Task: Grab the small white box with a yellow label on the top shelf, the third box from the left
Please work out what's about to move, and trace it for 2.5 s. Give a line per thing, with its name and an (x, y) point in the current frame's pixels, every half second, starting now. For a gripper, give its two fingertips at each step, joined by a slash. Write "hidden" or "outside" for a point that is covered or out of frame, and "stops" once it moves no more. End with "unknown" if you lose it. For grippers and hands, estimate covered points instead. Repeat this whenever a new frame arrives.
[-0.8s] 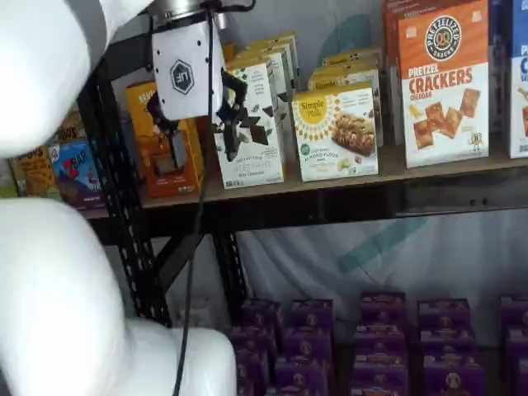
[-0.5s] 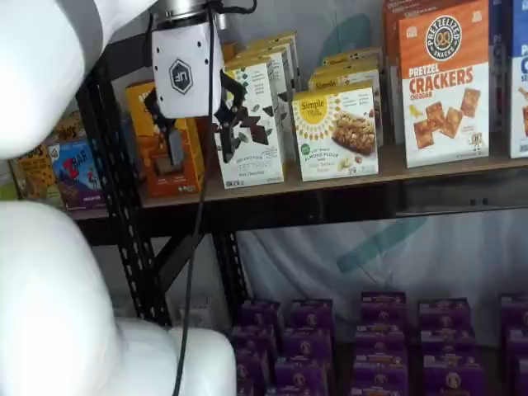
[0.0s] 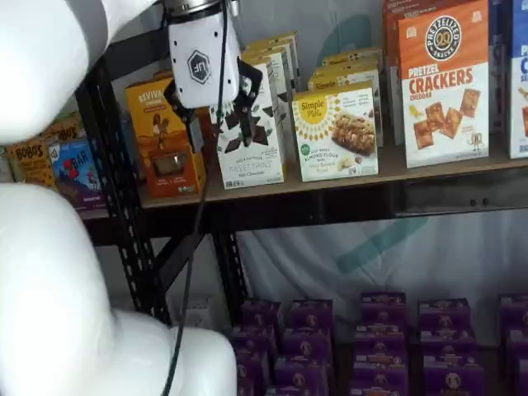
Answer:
gripper: (197, 149)/(244, 144) (225, 131)/(271, 125) (238, 129)/(284, 121) (248, 127)/(294, 119) (255, 122)/(300, 114) (264, 115)/(310, 106)

